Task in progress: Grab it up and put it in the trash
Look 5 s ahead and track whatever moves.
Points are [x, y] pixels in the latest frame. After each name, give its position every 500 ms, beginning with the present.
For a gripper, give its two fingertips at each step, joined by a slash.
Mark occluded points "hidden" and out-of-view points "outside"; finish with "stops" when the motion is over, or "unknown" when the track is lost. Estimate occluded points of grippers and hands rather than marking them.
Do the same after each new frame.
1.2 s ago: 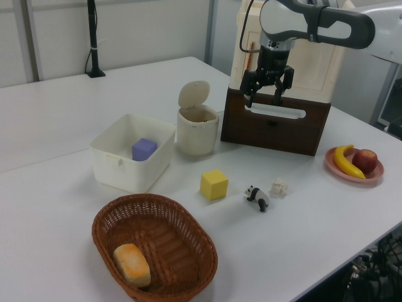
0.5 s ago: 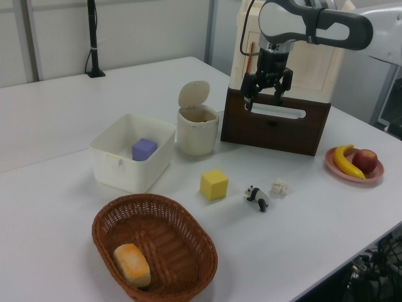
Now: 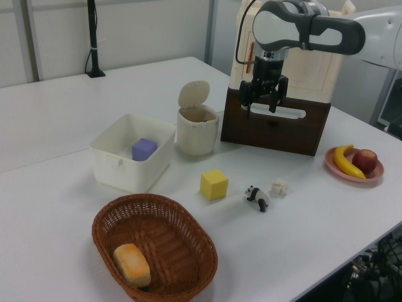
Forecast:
crumpled white paper ball: [279, 187] [279, 187] [279, 187] [279, 187] [279, 187] [279, 187] [279, 187] [279, 187] [277, 181] [261, 147] [234, 93]
gripper: [271, 112]/[247, 117] [268, 118]/[244, 124] [266, 127]/[242, 133] [256, 137]/[233, 145] [239, 155]/[216, 164] [238, 158]/[216, 168] [276, 157]/[258, 170] [293, 180]/[278, 194] [284, 180]/[274, 190] [263, 138]/[255, 143] [237, 89]/[227, 92]

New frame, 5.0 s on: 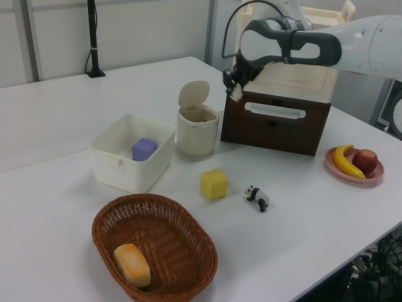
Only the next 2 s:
crumpled white paper ball: [236, 93] [204, 96] hidden hidden hidden
gripper: [239, 91]/[229, 94] [209, 93]/[196, 96] [211, 90]/[188, 93] [244, 102]/[220, 108] [265, 104]/[239, 109]

